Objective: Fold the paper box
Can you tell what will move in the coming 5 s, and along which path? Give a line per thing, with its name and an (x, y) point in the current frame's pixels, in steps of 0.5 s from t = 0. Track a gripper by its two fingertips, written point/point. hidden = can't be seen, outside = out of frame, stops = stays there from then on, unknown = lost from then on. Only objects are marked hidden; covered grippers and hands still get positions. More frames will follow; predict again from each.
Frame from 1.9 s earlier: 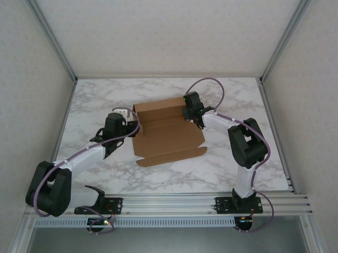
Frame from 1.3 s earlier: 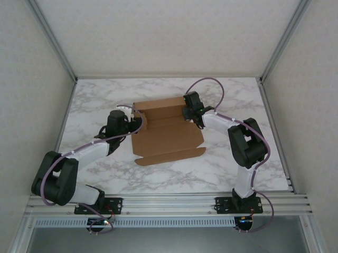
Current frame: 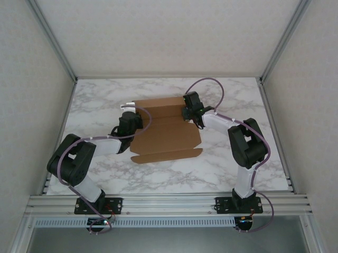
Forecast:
robot's left gripper: (134, 113)/(135, 112) (133, 111)/(135, 111) (134, 112)/(135, 111) (135, 113)/(136, 113) (134, 114)/(136, 113) (133, 115)/(140, 113) (134, 119)/(141, 118) (138, 116)/(138, 116) (139, 117)/(139, 117) (130, 117)/(141, 115) (117, 112)/(128, 109)
robot's right gripper: (188, 111)/(190, 111) (189, 113)/(190, 113) (190, 115)/(191, 115) (191, 118)/(192, 118) (191, 119)/(192, 119) (193, 117)/(194, 117) (194, 117)/(195, 117) (193, 117)/(194, 117) (192, 119)/(195, 119) (188, 118)/(201, 118) (190, 117)/(204, 117)

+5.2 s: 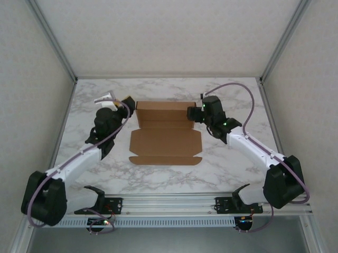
brown cardboard box: (166, 133) (166, 133) (166, 133) (165, 125) (164, 118) (166, 119) (167, 118) (167, 118) (164, 119) (160, 120) (159, 120)
robot's left gripper: (118, 100)/(129, 97) (131, 105)/(140, 102) (130, 111)/(139, 107) (120, 81)/(131, 78) (114, 86)/(126, 82) (110, 93)/(122, 89) (109, 108)/(119, 103) (107, 109)/(117, 105) (104, 109)/(115, 104) stops
robot's right gripper: (191, 110)/(206, 110) (192, 103)/(206, 105) (191, 104)/(204, 106) (191, 95)/(203, 98) (190, 120)/(201, 123) (183, 115)/(195, 115) (178, 115)/(185, 115) (189, 121)/(192, 122) (175, 132)/(183, 138) (179, 101)/(192, 99) (175, 109)/(184, 104)

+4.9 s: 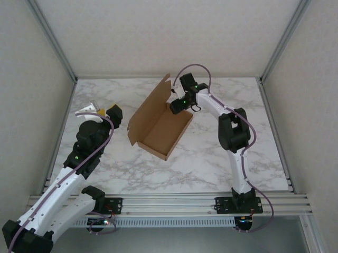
robot's left gripper: (103, 109)/(115, 104) (103, 109)/(115, 104) (104, 109)/(116, 104) (103, 109)/(114, 104) (102, 109)/(114, 104) (102, 109)/(114, 104) (101, 109)/(113, 104) (102, 110)/(114, 105) (103, 109)/(116, 103) (97, 100)/(111, 93) (87, 100)/(98, 91)
robot's right gripper: (174, 110)/(184, 104) (181, 116)/(184, 114) (187, 130)/(191, 128) (184, 128)/(189, 126) (186, 124)/(188, 123) (186, 124)/(188, 123) (187, 125)/(188, 125) (192, 127)/(194, 126) (188, 121)/(201, 118) (187, 100)/(200, 94) (199, 102)/(207, 94)

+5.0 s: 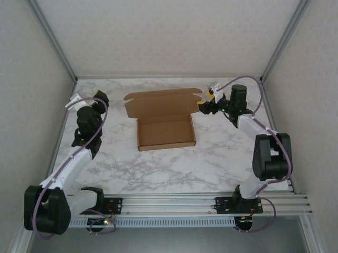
brown cardboard box: (164, 119) (164, 119) (162, 118) (158, 116) (157, 115) (157, 117) (158, 117) (159, 116) (161, 116) (161, 115) (161, 120)
robot's left gripper: (87, 101)/(98, 91) (104, 95)/(112, 88) (115, 95)/(120, 88) (119, 97)/(123, 91) (119, 99)/(123, 92) (102, 94)/(110, 87) (96, 108)/(108, 105) (114, 114)/(125, 117) (127, 111)/(129, 112) (131, 107)/(131, 107) (134, 110)/(134, 110)
robot's right gripper: (198, 103)/(206, 94) (195, 103)/(200, 96) (192, 104)/(193, 103) (186, 102)/(187, 101) (183, 99)/(183, 99) (182, 100)/(182, 100) (185, 99)/(185, 99) (186, 99)/(186, 99) (187, 99)/(187, 99) (187, 100)/(187, 100) (187, 104)/(188, 104)

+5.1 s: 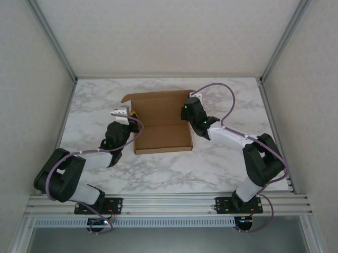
brown cardboard box: (161, 121) (162, 123) (163, 125) (165, 128) (167, 134) (169, 137) (169, 134) (170, 134) (171, 134) (173, 133) (174, 134)
robot's left gripper: (134, 112)/(134, 112) (135, 113)/(135, 113) (135, 112)/(136, 113) (136, 118)/(136, 118) (137, 126)/(137, 126) (139, 130)/(139, 130) (141, 127)/(141, 127) (141, 127)/(141, 128) (141, 127)/(141, 127) (144, 125)/(144, 125) (146, 126)/(146, 126)
robot's right gripper: (187, 107)/(189, 107) (188, 109)/(191, 110) (190, 112)/(193, 112) (192, 115)/(193, 115) (194, 120)/(194, 120) (195, 123)/(196, 123) (195, 122)/(196, 122) (192, 125)/(200, 126) (196, 128)/(207, 128) (200, 121)/(207, 118) (184, 103)/(190, 103)

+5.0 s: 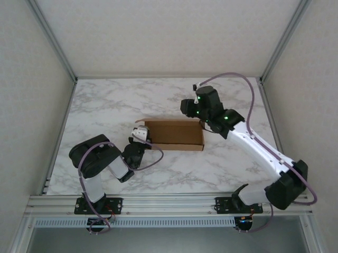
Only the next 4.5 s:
robot's left gripper: (146, 126)/(146, 126) (141, 129)/(149, 131) (128, 131)/(136, 130) (105, 127)/(111, 124) (129, 114)/(135, 113) (151, 126)/(154, 126) (155, 137)/(156, 136) (155, 135)/(156, 135) (154, 134)/(157, 133) (142, 131)/(150, 128)
robot's right gripper: (184, 103)/(190, 104) (186, 120)/(192, 120) (187, 118)/(193, 119) (188, 125)/(194, 125) (189, 138)/(195, 139) (190, 137)/(196, 138) (194, 138)/(200, 139) (195, 136)/(202, 137) (199, 131)/(209, 133) (198, 132)/(207, 134)

